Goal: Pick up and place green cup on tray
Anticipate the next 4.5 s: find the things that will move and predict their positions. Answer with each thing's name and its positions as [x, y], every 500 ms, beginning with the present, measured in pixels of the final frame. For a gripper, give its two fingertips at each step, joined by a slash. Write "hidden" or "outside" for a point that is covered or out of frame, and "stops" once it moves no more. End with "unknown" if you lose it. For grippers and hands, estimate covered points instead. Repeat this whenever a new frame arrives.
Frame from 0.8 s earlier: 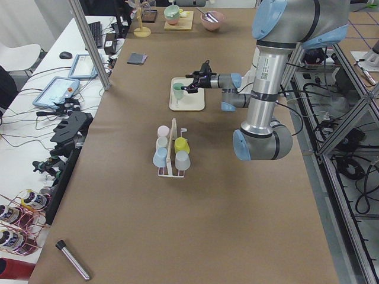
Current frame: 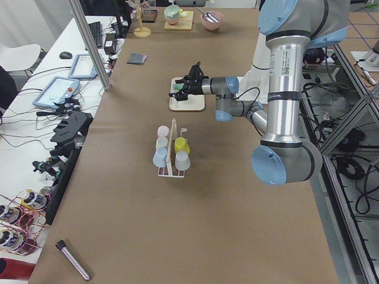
robot's left gripper: [170, 95]/[176, 83] [154, 115]/[161, 101] [153, 141]/[158, 125] [146, 156]/[151, 138] [136, 173]/[141, 153] [133, 183]/[137, 162] [135, 197]/[137, 176] [136, 192]/[138, 171] [140, 191]/[141, 170] [142, 195]/[143, 173]

